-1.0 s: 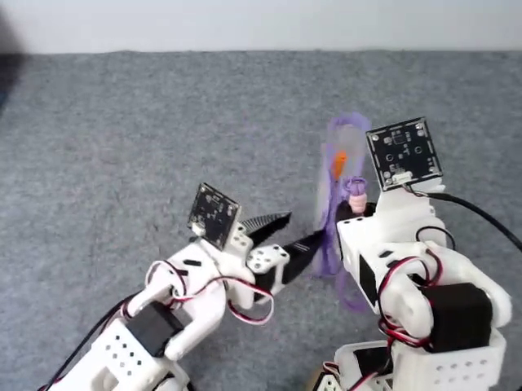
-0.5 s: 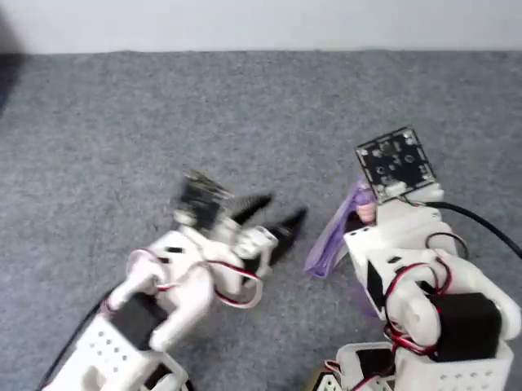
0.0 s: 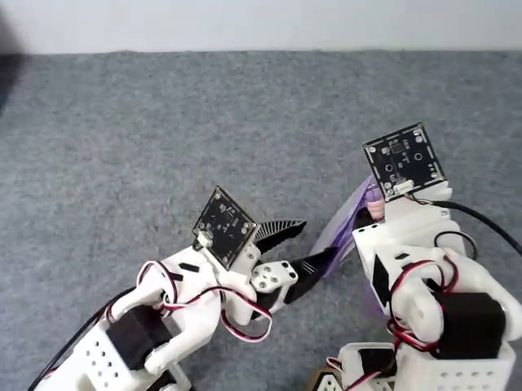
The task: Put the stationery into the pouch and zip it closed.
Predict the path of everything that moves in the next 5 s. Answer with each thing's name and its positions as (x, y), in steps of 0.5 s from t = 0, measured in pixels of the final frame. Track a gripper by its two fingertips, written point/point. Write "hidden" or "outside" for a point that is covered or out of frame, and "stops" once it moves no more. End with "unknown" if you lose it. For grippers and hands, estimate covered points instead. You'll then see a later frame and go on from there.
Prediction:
translucent purple zipper pouch: (361, 210) (363, 205) (364, 200) (363, 200) (352, 197) (317, 194) (291, 195) (291, 210) (302, 217) (304, 200) (277, 191)
orange-capped pen: hidden hidden hidden hidden hidden hidden (284, 222) (281, 238) (306, 246) (309, 242) (288, 238)
yellow pen: hidden hidden hidden hidden hidden hidden hidden hidden (264, 246) (266, 220) (246, 223)
cream and white pen: hidden hidden hidden hidden hidden hidden hidden hidden (284, 230) (288, 214) (266, 212)
green and white glue stick: hidden hidden hidden hidden hidden hidden hidden hidden (259, 252) (269, 234) (261, 234)
left gripper: (308, 221)/(339, 248) (313, 218)/(343, 245) (320, 216)/(347, 243) (330, 213)/(351, 235) (321, 203)/(331, 214) (289, 197)/(301, 203) (266, 207)/(275, 213) (256, 214)/(263, 219) (238, 211)/(243, 215) (226, 205)/(235, 209) (177, 171)/(213, 180)
right gripper: (364, 209)/(380, 208) (356, 205)/(371, 204) (349, 202)/(365, 200) (348, 201)/(363, 200) (344, 196)/(359, 193) (345, 181)/(360, 177) (339, 170)/(352, 167) (358, 168)/(369, 166) (393, 186)/(403, 184) (388, 186)/(399, 182) (338, 165)/(356, 154)

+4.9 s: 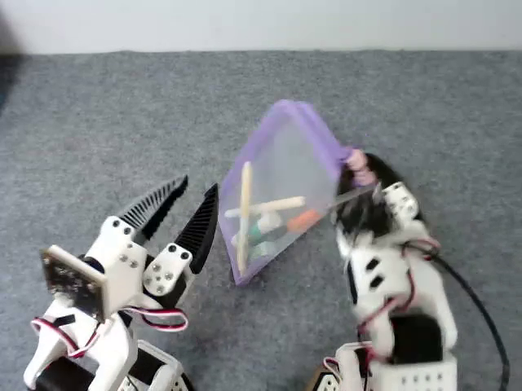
translucent purple zipper pouch: (279, 186) (278, 208) (307, 202) (319, 199) stops
orange-capped pen: (285, 235) (298, 245) (321, 231) (330, 225) stops
yellow pen: (244, 218) (258, 236) (285, 221) (296, 215) stops
cream and white pen: (265, 207) (271, 223) (290, 211) (299, 209) stops
green and white glue stick: (257, 230) (276, 243) (291, 232) (297, 229) stops
left gripper: (187, 175)/(218, 183) (147, 163)/(196, 171) (138, 180)/(184, 185) (135, 194)/(176, 195) (148, 211)/(169, 212) (161, 233)/(171, 234) (162, 250)/(170, 251) (138, 267)/(144, 266) stops
right gripper: (346, 162)/(363, 152) (325, 176)/(347, 162) (369, 182)/(403, 172) (385, 201)/(406, 198) (379, 228)/(387, 230) (365, 256)/(372, 257) (352, 275)/(359, 275) (349, 283)/(356, 283) stops

